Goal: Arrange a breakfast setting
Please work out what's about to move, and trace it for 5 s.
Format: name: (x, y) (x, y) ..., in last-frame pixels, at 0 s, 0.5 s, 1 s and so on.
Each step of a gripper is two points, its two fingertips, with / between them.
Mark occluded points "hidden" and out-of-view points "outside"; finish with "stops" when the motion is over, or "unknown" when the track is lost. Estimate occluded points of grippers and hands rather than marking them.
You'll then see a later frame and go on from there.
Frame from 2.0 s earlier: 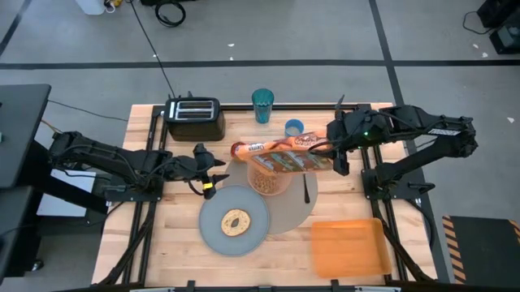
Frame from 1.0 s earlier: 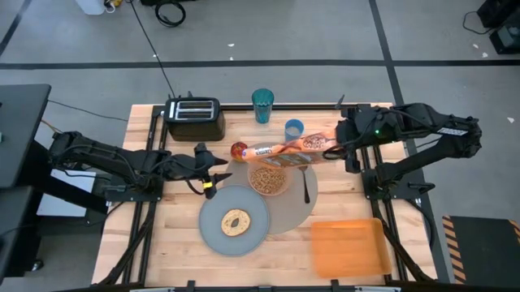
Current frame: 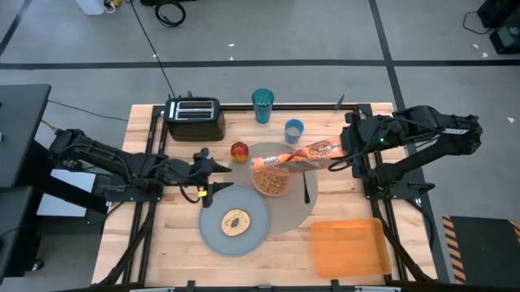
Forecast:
orange cereal bag: (300, 157) (305, 158) (320, 160) (328, 157) (331, 149) (336, 144) (332, 145) (328, 147) (318, 147) (311, 151) (310, 157)
robot's left gripper: (232, 170)/(234, 183) (233, 175)/(233, 188) (233, 175)/(234, 188) (243, 175)/(243, 189) (251, 180)/(251, 193) (256, 169)/(257, 185) (294, 158)/(295, 176) (304, 154)/(305, 165) (297, 151)/(297, 157) (281, 148)/(282, 153) (282, 157)/(283, 162)
robot's right gripper: (332, 159)/(330, 147) (336, 159)/(334, 147) (348, 165)/(345, 152) (365, 160)/(362, 148) (361, 155)/(359, 142) (375, 150)/(372, 136) (371, 156)/(368, 143) (364, 159)/(361, 146) (337, 167)/(335, 147) (332, 163)/(332, 141) (319, 166)/(318, 146)

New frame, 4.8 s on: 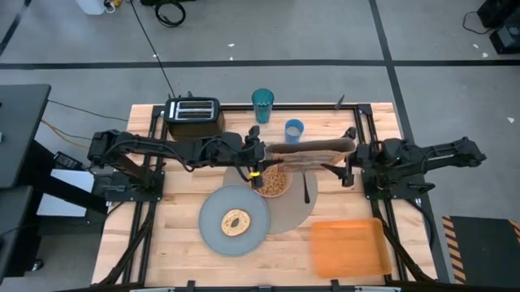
orange cereal bag: (310, 155) (308, 158) (321, 135) (346, 102) (346, 104) (342, 106) stops
robot's left gripper: (282, 155)/(283, 160) (282, 157)/(282, 163) (265, 152)/(266, 165) (245, 171)/(245, 184) (252, 179)/(251, 192) (262, 178)/(260, 192) (258, 179)/(257, 193) (256, 170)/(256, 183) (255, 176)/(255, 189) (234, 167)/(235, 176) (214, 165)/(215, 173)
robot's right gripper: (321, 163)/(322, 142) (313, 163)/(313, 153) (321, 152)/(321, 152) (352, 109)/(352, 109) (349, 116)/(349, 116) (341, 119)/(345, 117) (343, 122)/(355, 117) (353, 111)/(365, 104) (340, 116)/(343, 105) (322, 165)/(320, 154) (326, 176)/(325, 170)

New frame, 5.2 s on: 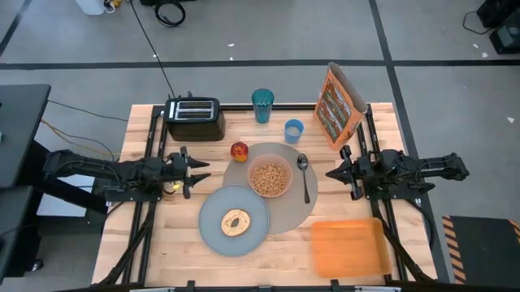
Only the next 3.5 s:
robot's left gripper: (210, 165)/(211, 174) (205, 173)/(205, 175) (202, 178)/(202, 178) stops

